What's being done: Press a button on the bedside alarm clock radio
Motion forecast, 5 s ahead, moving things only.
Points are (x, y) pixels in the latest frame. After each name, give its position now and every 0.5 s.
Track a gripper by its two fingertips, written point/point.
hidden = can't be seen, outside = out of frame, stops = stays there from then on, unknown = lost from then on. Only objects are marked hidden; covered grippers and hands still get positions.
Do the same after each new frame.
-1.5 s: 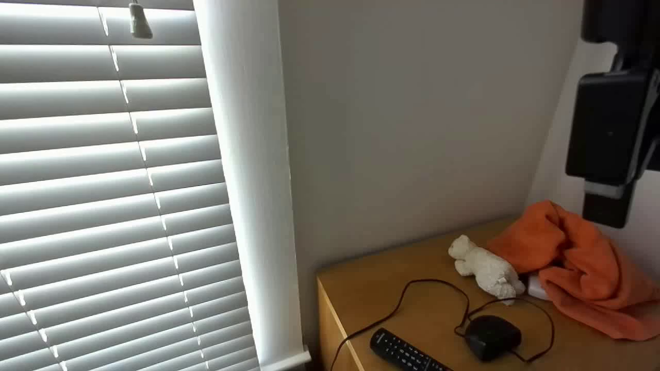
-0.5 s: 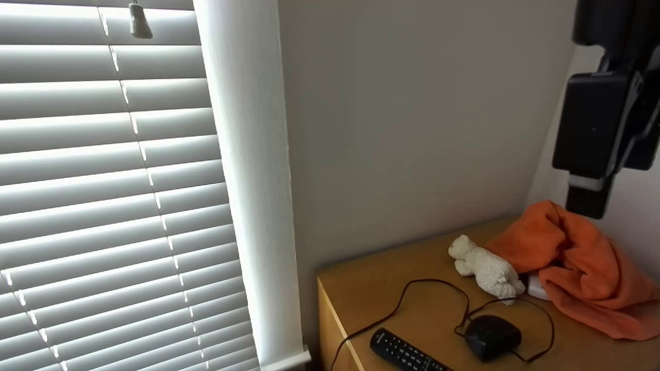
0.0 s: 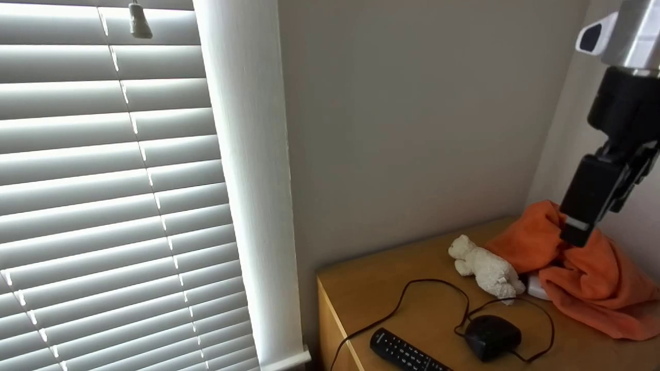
gripper: (606, 209)/(573, 239) (645, 271)/(609, 301) (646, 276)/(610, 303) (634, 288)/(606, 318) (579, 299)/(569, 326) (520, 302)/(518, 310) (510, 308)/(510, 308) (505, 316)/(505, 317) (500, 322)/(500, 322) stops

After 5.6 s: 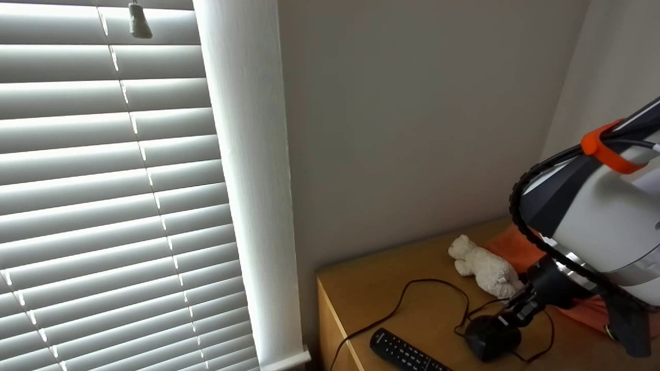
gripper: (494, 326)/(494, 326) (493, 326)/(493, 326) (491, 322)/(491, 322) (486, 325)/(486, 326) (483, 325)/(483, 325) (482, 324)/(482, 324) (482, 322)/(481, 322) (482, 323)/(482, 323) (482, 323)/(482, 323) (485, 306)/(485, 306) (541, 323)/(525, 329)

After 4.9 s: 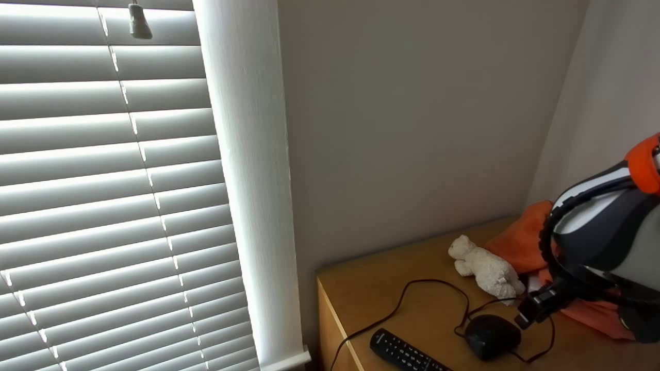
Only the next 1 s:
gripper: (532, 319)/(519, 325) (559, 303)/(523, 310) (570, 246)/(522, 247)

